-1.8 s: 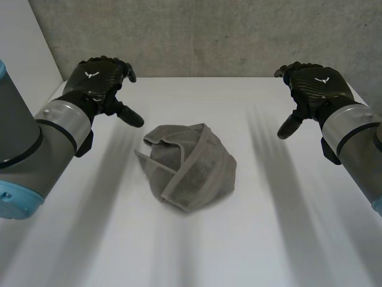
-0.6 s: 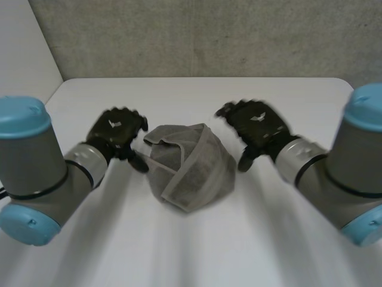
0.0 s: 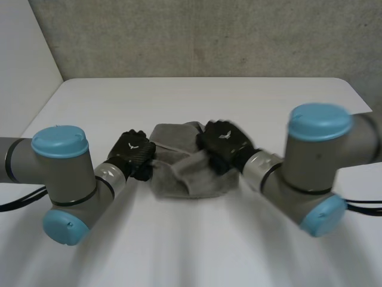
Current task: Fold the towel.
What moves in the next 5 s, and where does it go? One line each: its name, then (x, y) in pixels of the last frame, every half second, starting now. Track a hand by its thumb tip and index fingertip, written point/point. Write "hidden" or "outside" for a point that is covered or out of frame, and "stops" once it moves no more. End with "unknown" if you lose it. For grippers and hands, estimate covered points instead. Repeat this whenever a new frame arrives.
grey towel: (191, 161) (242, 152) (225, 152) (202, 151) (174, 148) (174, 159) (172, 170) (175, 163) (179, 155) (179, 157) (182, 149)
left robot hand: (150, 169)/(152, 158) (127, 149)/(127, 141) (129, 129)/(127, 120) (122, 107)/(116, 99) (89, 93)/(79, 84) (81, 101)/(72, 93) (79, 115)/(71, 106) (80, 118)/(73, 109) (81, 121)/(74, 112) (84, 125)/(76, 116) (85, 126)/(78, 117)
right robot hand: (214, 165)/(199, 146) (319, 134)/(310, 115) (272, 176)/(255, 138) (236, 199)/(215, 155) (239, 159)/(223, 142) (248, 173)/(224, 146) (264, 199)/(239, 158) (272, 173)/(246, 130) (281, 147)/(254, 102) (263, 200)/(235, 153) (294, 131)/(286, 117)

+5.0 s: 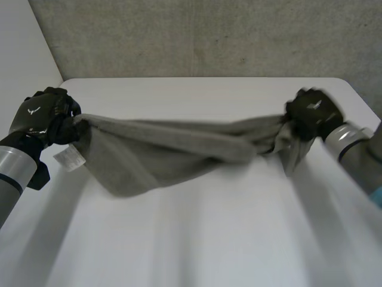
grey towel: (182, 149) (186, 151) (190, 152) (195, 158) (206, 158) (179, 72) (177, 115) (177, 142) (179, 145) (173, 136) (190, 152)
left robot hand: (85, 126)/(78, 117) (86, 126)/(78, 118) (86, 127)/(79, 119) (97, 131)/(91, 123) (115, 123)/(113, 112) (78, 29)/(69, 18) (69, 72)/(62, 64) (68, 102)/(60, 95) (74, 110)/(66, 103) (73, 110)/(64, 103) (79, 115)/(72, 108)
right robot hand: (294, 131)/(286, 117) (276, 156)/(263, 132) (257, 181)/(240, 147) (256, 175)/(238, 147) (266, 132)/(253, 118) (260, 67)/(247, 48) (265, 135)/(254, 110) (262, 186)/(254, 154) (247, 195)/(240, 163) (246, 135)/(240, 116) (274, 181)/(253, 138)

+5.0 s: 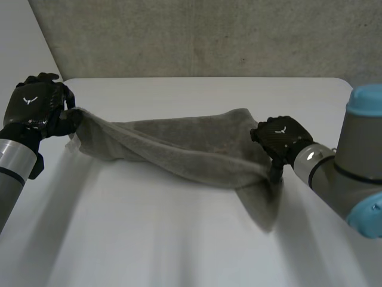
grey towel: (190, 152) (194, 154) (198, 112) (202, 69) (206, 27) (197, 130) (195, 147) (194, 138) (195, 124) (198, 97) (201, 70)
left robot hand: (79, 115)/(72, 108) (82, 120)/(75, 113) outside outside outside (92, 138)/(88, 130) (74, 130)/(69, 123) (60, 117)/(54, 110) (53, 105)/(45, 97) outside outside
right robot hand: (274, 181)/(253, 138) (274, 202)/(266, 150) outside outside outside (286, 179)/(279, 170) (294, 183)/(293, 171) (312, 157)/(308, 145) (331, 121)/(319, 109) outside outside

